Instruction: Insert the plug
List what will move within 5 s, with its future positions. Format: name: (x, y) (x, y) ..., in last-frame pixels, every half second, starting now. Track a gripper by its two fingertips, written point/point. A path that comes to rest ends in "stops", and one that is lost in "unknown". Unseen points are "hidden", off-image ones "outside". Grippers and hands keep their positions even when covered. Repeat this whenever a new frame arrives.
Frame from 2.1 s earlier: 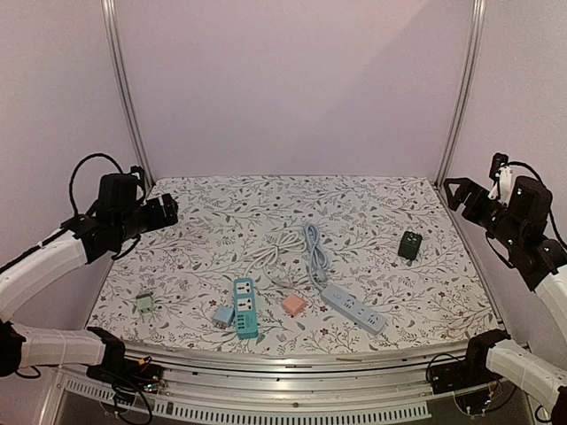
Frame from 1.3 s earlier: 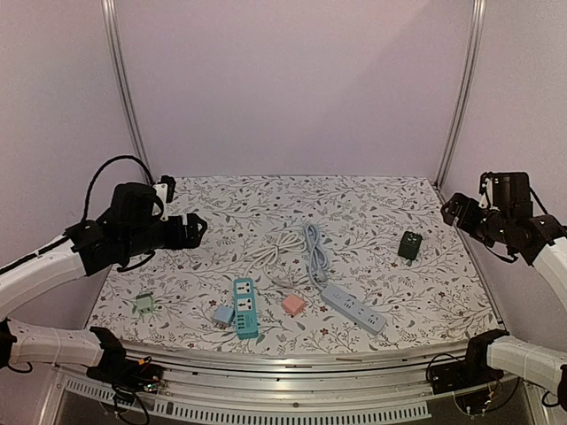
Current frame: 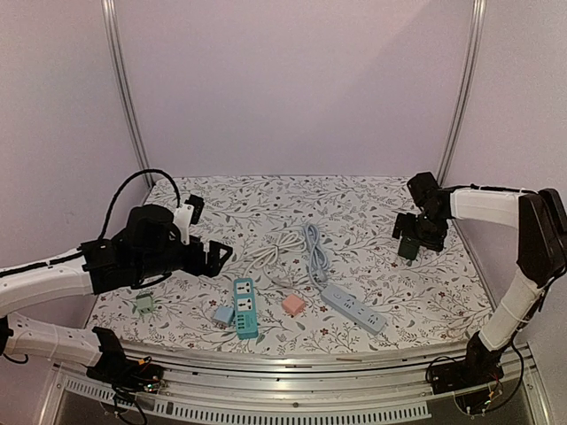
dark green cube plug: (409, 245) (409, 245) (409, 245) (392, 248) (364, 266) (357, 277) stops
robot's left gripper: (200, 242)/(232, 251) (198, 241)/(230, 250) (196, 241)/(228, 249) (208, 242)/(238, 252) (242, 260)/(269, 280) (264, 271)/(288, 299) (278, 260)/(302, 290) (317, 253)/(337, 286) (346, 261)/(359, 294) (348, 262)/(360, 290) (353, 266)/(361, 287)
robot's right gripper: (397, 236)/(427, 246) (397, 241)/(420, 248) (399, 244)/(418, 248) (385, 249)/(405, 250) (355, 267)/(376, 265) (347, 281)/(370, 278) (344, 272)/(375, 267) (371, 254)/(403, 249) (394, 259)/(426, 257) (401, 257)/(428, 255) (398, 262)/(425, 259)

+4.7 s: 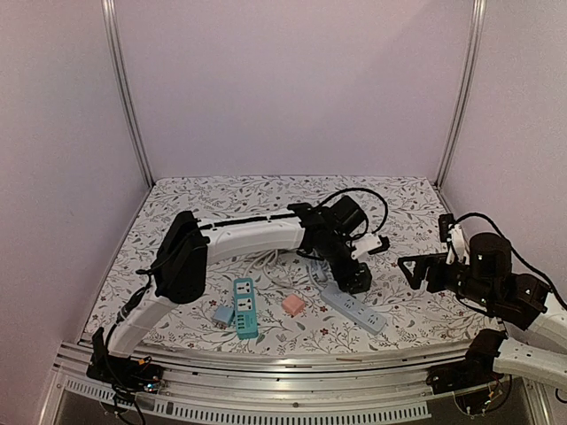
dark green cube plug: (358, 278) (358, 278) (356, 280) (364, 238) (359, 214) (357, 201) (358, 196) (357, 195) (352, 201) (352, 208) (371, 202)
robot's left gripper: (352, 261)/(362, 287) (352, 272)/(358, 289) (349, 275)/(355, 292) (358, 228)/(367, 241) (350, 221)/(359, 227) (349, 204)/(353, 201) (354, 202)/(355, 195) (354, 203)/(354, 194) (351, 205)/(351, 196) (335, 213)/(348, 201) (298, 229)/(327, 222)
robot's right gripper: (399, 261)/(426, 258) (398, 262)/(425, 259) (398, 261)/(425, 258) (397, 243)/(423, 233) (375, 236)/(399, 202) (355, 243)/(375, 198) (349, 231)/(370, 187) (348, 218)/(366, 184) (344, 214)/(360, 185) (344, 225)/(360, 198) (362, 212)/(383, 194)

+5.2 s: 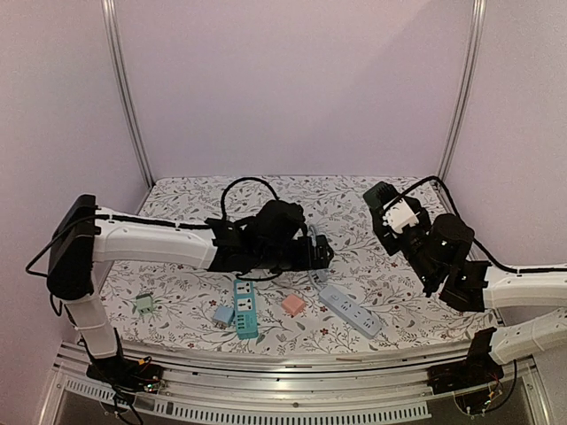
dark green cube plug: (381, 198) (407, 192) (418, 195) (418, 196) (417, 198) (417, 199) (415, 202) (405, 206) (397, 206) (395, 202) (390, 206)
grey-blue power strip: (350, 312) (350, 312) (350, 312) (351, 311) (349, 311) (338, 308) (326, 301) stops
robot's left gripper: (297, 258)/(332, 253) (305, 284)/(343, 273) (309, 304)/(345, 289) (320, 308)/(352, 293) (329, 304)/(350, 297) (323, 296)/(341, 294) (319, 286)/(335, 291) (327, 286)/(340, 295) (333, 288)/(344, 300) (335, 287)/(343, 301) (321, 286)/(337, 318)
robot's right gripper: (372, 209)/(394, 195) (397, 202)/(421, 192) (407, 203)/(432, 195) (407, 206)/(431, 197) (407, 207)/(431, 199) (406, 208)/(430, 199) (405, 211)/(429, 202) (398, 217)/(421, 206) (390, 214)/(412, 199) (390, 211)/(411, 195) (387, 216)/(406, 197)

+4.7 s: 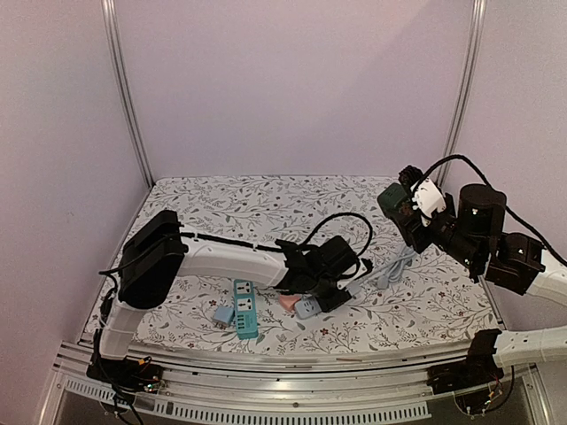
dark green cube plug: (394, 201) (388, 208) (377, 226) (364, 241) (348, 256) (339, 274) (330, 290) (333, 290) stops
robot's left gripper: (334, 287)/(343, 302) (316, 285)/(332, 318) (307, 269)/(327, 303) (271, 256)/(300, 285) (240, 257)/(272, 277) (227, 265)/(258, 284) (214, 266)/(246, 283) (210, 266)/(243, 282) stops
robot's right gripper: (389, 211)/(409, 193) (385, 218)/(403, 197) (377, 231)/(390, 205) (369, 254)/(374, 226) (356, 270)/(350, 242) (347, 282)/(336, 258) (338, 296)/(324, 276) (339, 300)/(325, 282) (343, 295)/(329, 276) stops

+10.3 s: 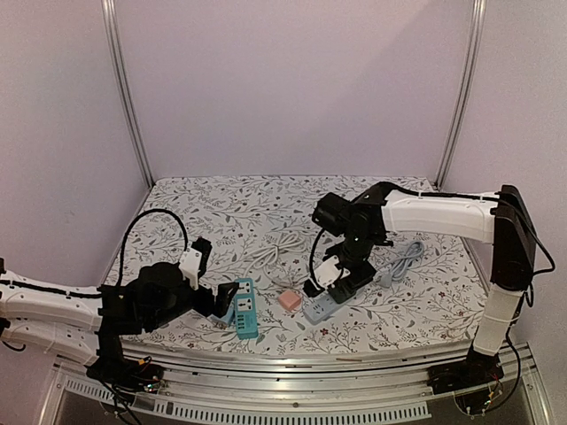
robot's left gripper: (206, 269)/(238, 285) (206, 269)/(237, 285) (206, 270)/(238, 286) (207, 269)/(238, 285) (208, 269)/(239, 285) (240, 277)/(268, 296) (269, 291)/(292, 305) (275, 296)/(292, 306) (281, 297)/(292, 305) (279, 294)/(291, 302) (279, 291)/(291, 299)
robot's right gripper: (349, 295)/(336, 278) (344, 290)/(335, 272) (344, 291)/(334, 273) (353, 298)/(338, 266) (354, 268)/(348, 228) (348, 261)/(363, 223) (360, 245)/(389, 217) (360, 247)/(390, 221) (360, 248)/(390, 222) (359, 246)/(389, 221) (348, 255)/(375, 225)

